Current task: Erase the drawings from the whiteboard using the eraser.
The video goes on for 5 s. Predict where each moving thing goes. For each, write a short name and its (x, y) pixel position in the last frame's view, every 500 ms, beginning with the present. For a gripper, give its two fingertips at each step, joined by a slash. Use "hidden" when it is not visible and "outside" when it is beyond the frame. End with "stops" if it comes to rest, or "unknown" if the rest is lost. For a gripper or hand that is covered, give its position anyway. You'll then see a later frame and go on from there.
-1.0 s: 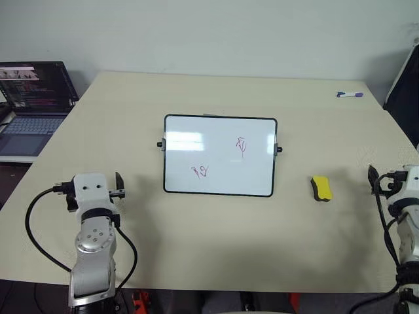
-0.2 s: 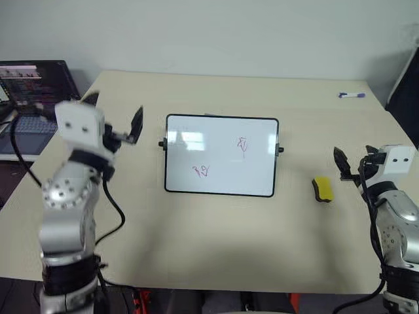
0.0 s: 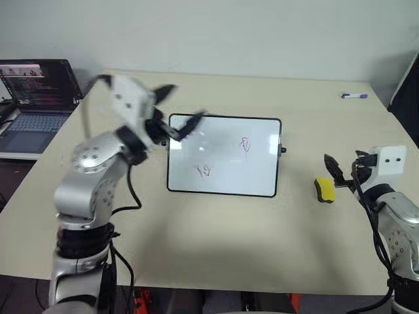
yellow and black eraser: (321, 188) (319, 186) (313, 182) (290, 164) (267, 146) (248, 139) (247, 137) (238, 146) (244, 144) (243, 155) (248, 143)
left gripper: (205, 112)/(176, 86) (255, 205)/(256, 169) (260, 210)/(262, 175) (240, 200)/(235, 169) (221, 189)/(208, 163) (217, 192)/(203, 166) (219, 195)/(206, 169) stops
right gripper: (325, 154)/(356, 150) (303, 177)/(324, 172) (299, 176)/(317, 170) (276, 160)/(292, 154) (253, 144)/(268, 137) (242, 141)/(253, 132) (240, 139)/(251, 130) (232, 148)/(240, 139) (238, 147)/(247, 137) (238, 159)/(245, 148) (242, 146)/(250, 136)

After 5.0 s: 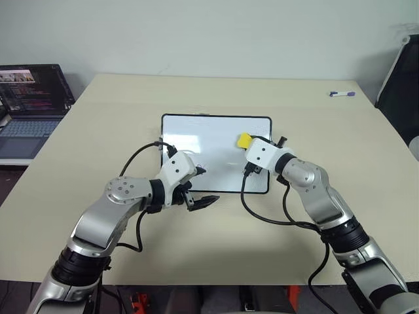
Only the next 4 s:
yellow and black eraser: (248, 143) (257, 174) (246, 186) (211, 173) (200, 179) (197, 179) (222, 168) (298, 171) (321, 188)
left gripper: (220, 196)/(206, 171) (174, 203)/(156, 183) (166, 216)/(149, 196) (171, 215)/(155, 195) (173, 215)/(157, 195) (175, 216)/(158, 195) (190, 214)/(176, 191) (249, 211)/(246, 179) (279, 212)/(281, 180)
right gripper: (242, 146)/(250, 136) (241, 174)/(253, 165) (234, 192)/(243, 178) (202, 178)/(206, 165) (191, 184)/(192, 171) (188, 183)/(189, 171) (215, 171)/(219, 160) (285, 166)/(299, 165) (310, 182)/(325, 179)

